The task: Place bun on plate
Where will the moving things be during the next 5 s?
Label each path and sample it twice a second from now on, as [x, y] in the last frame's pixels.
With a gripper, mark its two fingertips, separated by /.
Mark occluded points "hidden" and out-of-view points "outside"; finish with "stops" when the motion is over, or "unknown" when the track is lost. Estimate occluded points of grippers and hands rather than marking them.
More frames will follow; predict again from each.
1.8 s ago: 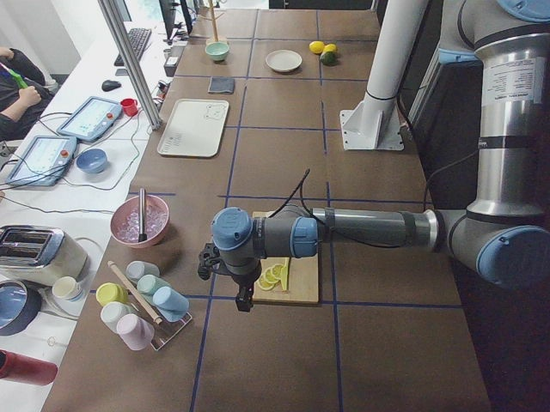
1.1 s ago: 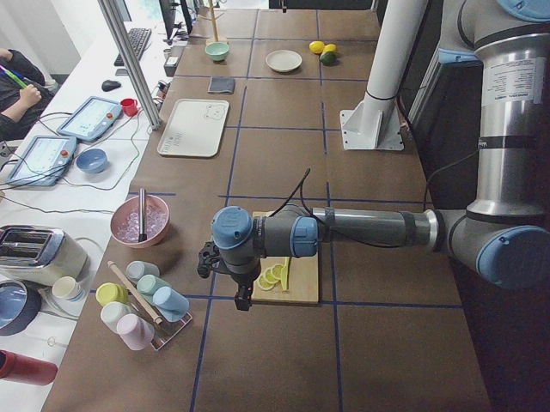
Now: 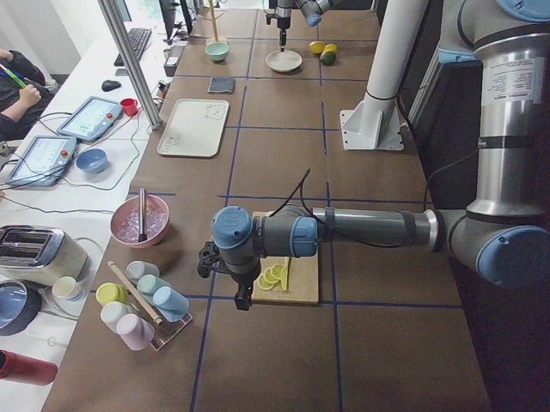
round cream plate: [284, 61] [283, 62] [282, 64] [276, 71] [265, 83] [269, 106] [276, 126] stops
left gripper: [242, 310]/[244, 303] [242, 310]/[244, 303] [242, 310]/[244, 303] [243, 310]/[244, 303] [243, 311]/[245, 304] [244, 309]/[246, 302] [245, 307]/[247, 300] [244, 306]/[246, 299] [244, 305]/[246, 298] [243, 302]/[245, 296] [238, 289]/[241, 282]
right gripper: [283, 52]/[283, 50] [281, 54]/[282, 51] [280, 55]/[281, 53] [274, 62]/[275, 60] [265, 75]/[265, 73] [270, 97]/[271, 94] [277, 113]/[277, 110] [273, 93]/[274, 90] [270, 73]/[271, 69] [277, 28]/[277, 26] outside

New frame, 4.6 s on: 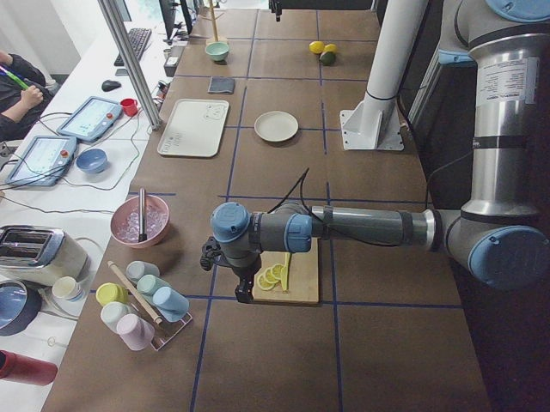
small white bun: hidden hidden hidden hidden [275, 220] [274, 216] [274, 212] [275, 196] [279, 159] [282, 126] [284, 123]
left gripper: [243, 302]/[245, 295] [237, 287]/[241, 280] [231, 271]/[237, 265] [238, 254]/[243, 248] [258, 236]/[260, 230] [265, 227]/[267, 222] [269, 219]/[271, 215] [273, 202]/[275, 197] [277, 164]/[279, 160] [281, 131]/[282, 127] [281, 126]/[283, 123]

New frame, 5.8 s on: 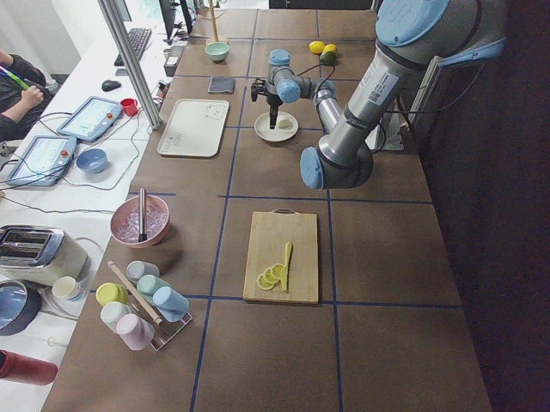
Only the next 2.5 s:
left gripper: [272, 129]/[273, 125] [254, 172]/[258, 172] [249, 221]/[253, 220] [252, 274]/[254, 268] [252, 299]/[254, 292] [252, 310]/[254, 303]

